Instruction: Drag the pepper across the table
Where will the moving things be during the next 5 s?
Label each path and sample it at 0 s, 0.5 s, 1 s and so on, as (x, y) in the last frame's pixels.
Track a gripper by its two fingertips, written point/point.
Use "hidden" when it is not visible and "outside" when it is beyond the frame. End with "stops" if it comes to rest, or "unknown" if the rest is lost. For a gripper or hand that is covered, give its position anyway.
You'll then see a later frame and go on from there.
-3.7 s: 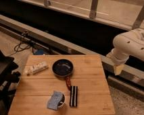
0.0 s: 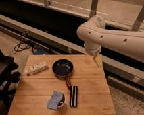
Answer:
robot's right gripper: (99, 67)/(87, 54) (95, 65)/(82, 54) (91, 63)/(78, 53) (86, 63)/(81, 49) (82, 73)/(83, 61) (80, 76)/(83, 64) (78, 76)/(80, 64) (74, 77)/(76, 65) (72, 79)/(77, 67) (69, 84)/(76, 72) (64, 87)/(71, 75)

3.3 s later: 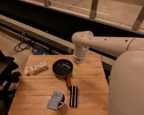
robot's right gripper: (75, 77)/(77, 65) (73, 77)/(77, 65) (70, 83)/(76, 70) (65, 86)/(72, 74) (66, 86)/(73, 74) (67, 85)/(74, 74) (67, 85)/(74, 74) (66, 86)/(73, 75) (62, 90)/(69, 79) (59, 89)/(67, 78) (64, 86)/(72, 76)

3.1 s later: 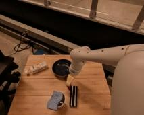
red pepper: (68, 83) (68, 83) (68, 84) (67, 84) (67, 84) (66, 85) (66, 85) (66, 85) (65, 86) stops
robot's right gripper: (68, 85)/(74, 74) (66, 87)/(73, 76) (61, 90)/(69, 79) (59, 88)/(67, 77) (66, 86)/(73, 76) (65, 86)/(73, 76) (66, 86)/(74, 76) (65, 86)/(73, 76) (62, 91)/(69, 82) (65, 88)/(68, 84) (65, 88)/(68, 85)

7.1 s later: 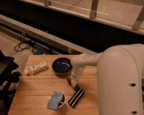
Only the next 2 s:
red pepper: (73, 84) (79, 82) (83, 81) (87, 81) (91, 80)
robot's right gripper: (73, 85)/(74, 84) (81, 83)/(81, 83) (84, 83)/(85, 82) (88, 84)/(91, 82) (92, 83)/(95, 82)

